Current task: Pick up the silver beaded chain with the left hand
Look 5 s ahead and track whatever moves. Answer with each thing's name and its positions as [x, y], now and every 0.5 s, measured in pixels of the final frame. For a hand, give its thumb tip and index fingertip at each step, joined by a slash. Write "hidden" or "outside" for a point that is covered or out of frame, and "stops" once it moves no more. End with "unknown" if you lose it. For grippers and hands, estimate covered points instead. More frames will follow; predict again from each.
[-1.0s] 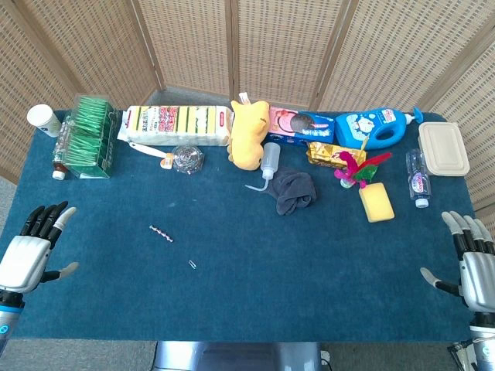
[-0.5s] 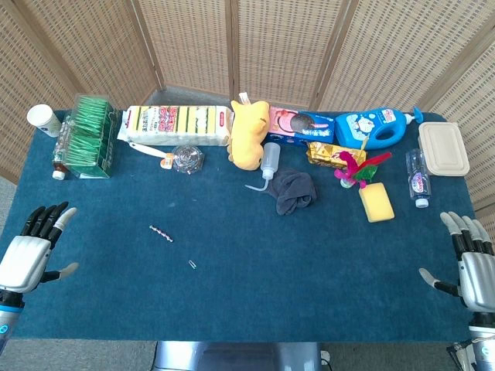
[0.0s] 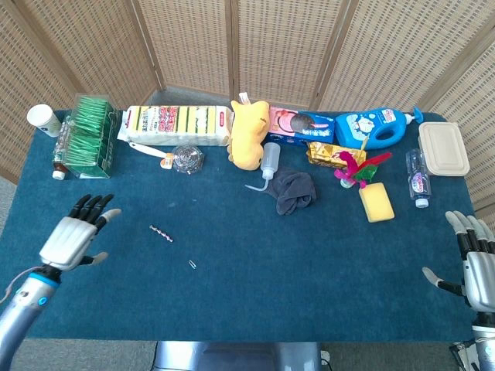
left hand: [106, 254]/[119, 211] [135, 247]/[149, 217] [155, 245]/[168, 223] [168, 246]/[179, 228] [170, 242]/[181, 226] [170, 241]/[181, 226] [170, 239]/[180, 227] [169, 238]/[179, 227] [169, 237]/[179, 227] [168, 235]/[177, 226] [163, 235]/[172, 223]

